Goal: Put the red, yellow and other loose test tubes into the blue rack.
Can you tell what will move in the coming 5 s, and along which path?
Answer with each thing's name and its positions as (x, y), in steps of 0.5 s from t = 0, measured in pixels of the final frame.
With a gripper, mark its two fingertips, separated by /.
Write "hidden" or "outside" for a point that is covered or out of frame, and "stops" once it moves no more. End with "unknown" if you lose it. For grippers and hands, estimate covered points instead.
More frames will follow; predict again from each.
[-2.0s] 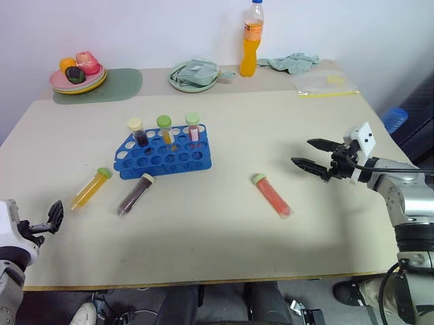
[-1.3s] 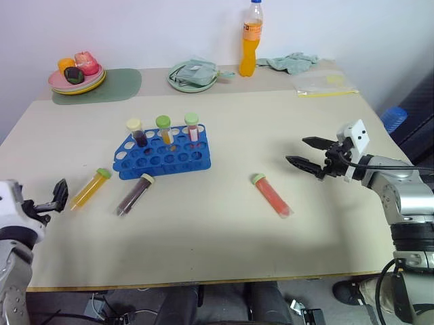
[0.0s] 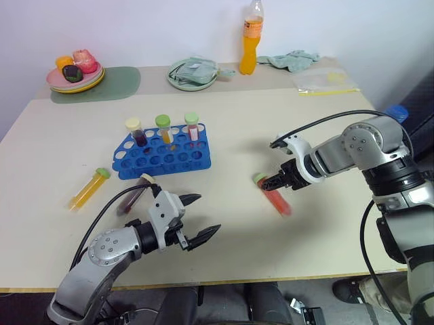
red test tube with light green cap: (273, 195) (243, 164) (206, 125) (192, 135) (189, 144) (192, 148) (191, 148) (188, 148) (186, 148) (186, 148) (193, 147)
yellow test tube with green cap: (89, 190) (89, 190) (88, 190) (87, 190) (85, 191) (85, 191) (84, 192) (81, 193) (72, 192) (67, 126) (142, 136)
dark purple test tube with cream cap: (135, 195) (134, 195) (134, 195) (132, 195) (131, 195) (131, 195) (130, 195) (128, 196) (126, 197) (125, 198) (134, 194)
left gripper: (221, 225)/(201, 196) (192, 199)/(168, 180) (156, 167)/(125, 161) (155, 167)/(123, 161) (157, 169)/(125, 162) (143, 163)/(109, 156) (114, 161)/(80, 150) (94, 179)/(66, 160) (87, 186)/(71, 172) (75, 114)/(54, 114) (148, 123)/(129, 125)
right gripper: (261, 188)/(271, 177) (233, 158)/(246, 148) (197, 119)/(212, 113) (183, 132)/(196, 124) (176, 138)/(194, 126) (176, 135)/(200, 115) (188, 149)/(207, 125) (203, 204)/(211, 173) (202, 199)/(211, 167) (201, 185)/(215, 155) (203, 182)/(218, 154)

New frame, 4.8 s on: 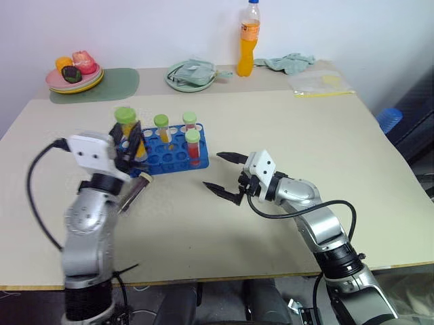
yellow test tube with green cap: (133, 134) (155, 138) (163, 139) (163, 142) (163, 147) (162, 150) (159, 152) (158, 152) (161, 152) (166, 151) (167, 151)
dark purple test tube with cream cap: (134, 194) (133, 195) (132, 195) (132, 195) (131, 195) (131, 195) (129, 196) (127, 197) (116, 175) (103, 148) (116, 134)
left gripper: (140, 121)/(119, 123) (161, 127)/(144, 128) (169, 128)/(153, 129) (170, 133)/(153, 134) (164, 140)/(144, 139) (149, 146)/(121, 139) (137, 162)/(105, 146) (144, 194)/(119, 175) (132, 176)/(110, 164) (115, 145)/(96, 143) (124, 128)/(106, 133)
right gripper: (202, 182)/(216, 154) (205, 181)/(220, 155) (206, 181)/(222, 155) (205, 181)/(221, 154) (204, 182)/(220, 155) (203, 183)/(218, 157) (201, 186)/(215, 158) (204, 204)/(212, 171) (203, 207)/(210, 174) stops

